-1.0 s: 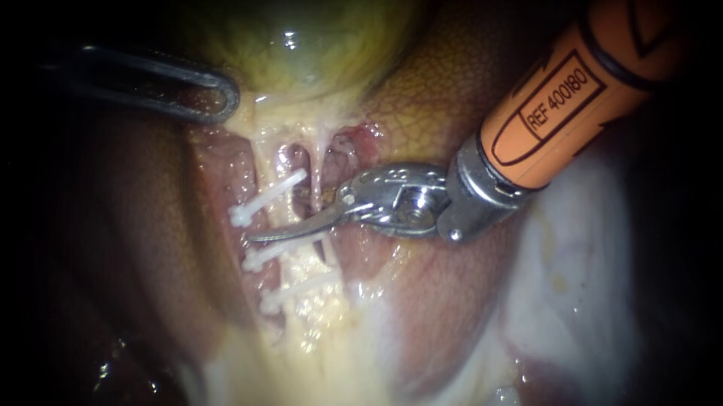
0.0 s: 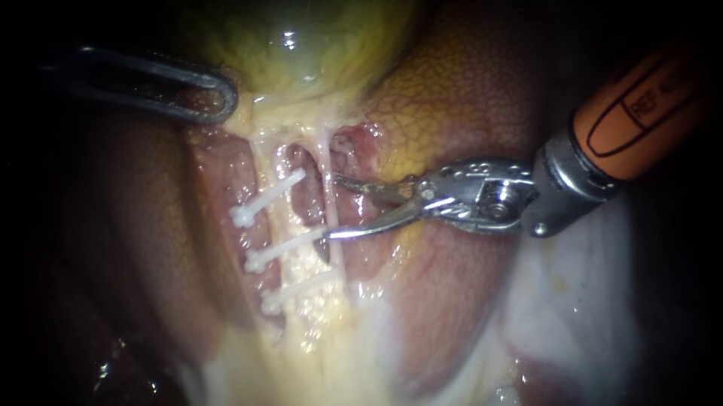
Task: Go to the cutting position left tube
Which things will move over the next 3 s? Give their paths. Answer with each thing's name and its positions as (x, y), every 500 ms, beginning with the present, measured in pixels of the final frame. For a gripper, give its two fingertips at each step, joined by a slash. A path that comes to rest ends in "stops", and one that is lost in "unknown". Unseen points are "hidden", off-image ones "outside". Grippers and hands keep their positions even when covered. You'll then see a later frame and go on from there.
thin pale pink tube: (330, 203) (329, 204) (328, 205) (322, 205) stops
right gripper: (324, 236)/(332, 178) (302, 251)/(303, 187) (296, 255)/(292, 192) (298, 250)/(292, 192) (279, 254)/(269, 199) (257, 270)/(234, 216) (239, 282)/(206, 229)

